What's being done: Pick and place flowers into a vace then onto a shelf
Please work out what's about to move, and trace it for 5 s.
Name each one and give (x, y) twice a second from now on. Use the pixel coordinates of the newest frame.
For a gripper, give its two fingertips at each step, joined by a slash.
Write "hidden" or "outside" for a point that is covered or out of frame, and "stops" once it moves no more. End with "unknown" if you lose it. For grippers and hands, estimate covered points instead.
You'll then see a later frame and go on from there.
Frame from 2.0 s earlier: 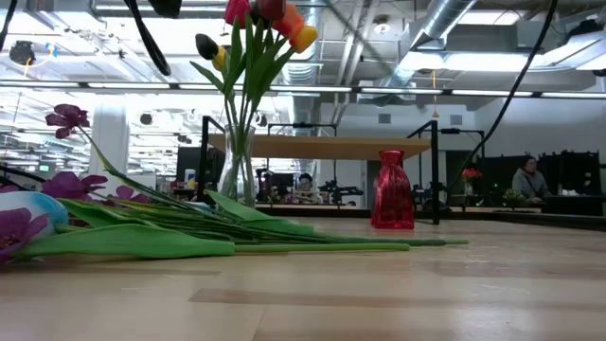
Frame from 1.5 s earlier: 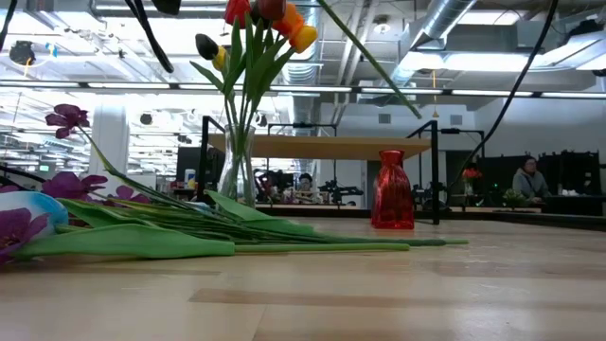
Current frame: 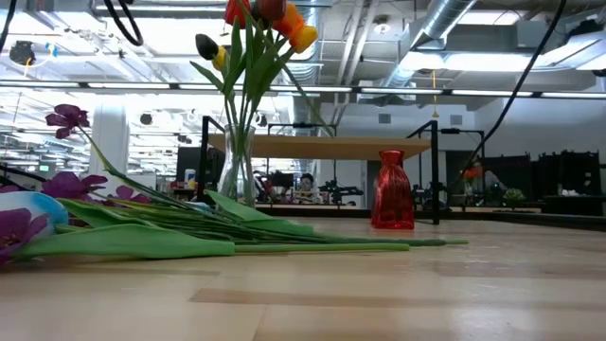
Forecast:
pink tulip: (273, 49) (273, 43) (206, 74) (216, 81) (202, 89) (233, 80) hidden (395, 38) (259, 14) (348, 26) (405, 33)

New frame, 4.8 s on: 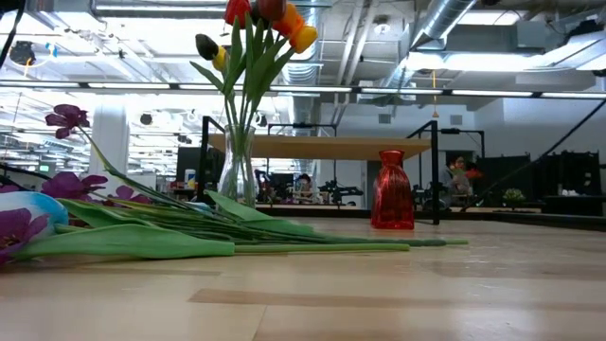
pink tulip: (401, 33) (411, 33) (402, 45) (395, 61) (400, 99) (407, 120) (409, 123) (409, 123) (409, 123) hidden hidden
robot's right gripper: outside (406, 9)/(406, 9) (396, 35)/(396, 35) (386, 53)/(387, 54) (393, 70)/(398, 77) (413, 92)/(420, 99) (437, 94)/(437, 104) (473, 66)/(456, 94) (377, 120)/(368, 133) (284, 233)/(284, 214) (281, 288)/(281, 257)

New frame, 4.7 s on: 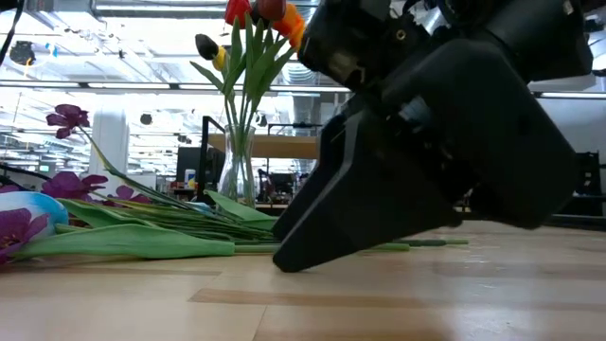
white and blue tulip: (151, 235) (159, 234) (166, 233) (159, 242) (346, 17) hidden hidden hidden hidden hidden hidden
robot's right gripper: (279, 264)/(278, 236) (286, 296)/(285, 271) (290, 284)/(290, 283) (300, 247)/(300, 246) (275, 8)/(275, 8) outside outside outside outside outside outside

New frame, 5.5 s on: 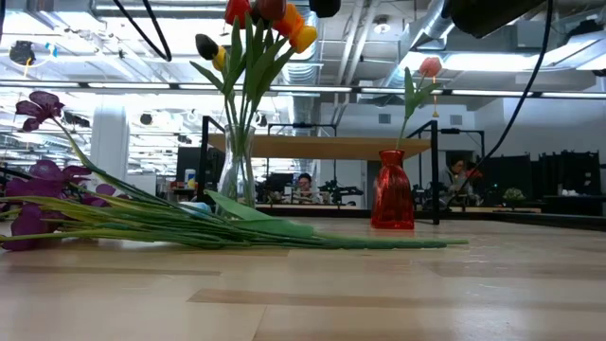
white and blue tulip: hidden hidden hidden (189, 37) (178, 42) (175, 52) (187, 49) (189, 47) (187, 47) (194, 50) (220, 51)

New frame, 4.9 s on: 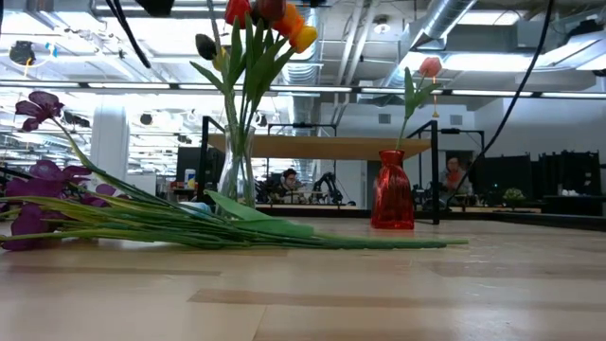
white and blue tulip: (220, 51) hidden (414, 24) (399, 38) (393, 49) (391, 68) (386, 107) (383, 117) stops
robot's right gripper: outside outside outside (398, 16)/(398, 16) (394, 26)/(394, 26) (390, 45)/(390, 46) (387, 76)/(395, 82) (403, 87)/(407, 92) (454, 84)/(440, 104) (444, 187)/(433, 193) (432, 250)/(424, 247)

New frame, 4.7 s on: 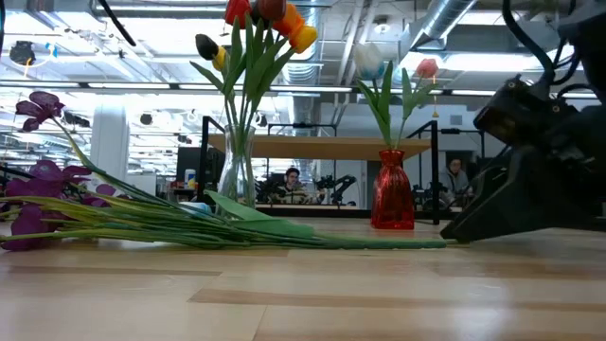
robot's right gripper: (452, 236)/(441, 237) (428, 253)/(420, 249) (425, 262)/(424, 260) (420, 241)/(420, 241) (405, 167)/(405, 167) (423, 54)/(423, 54) outside outside outside outside outside

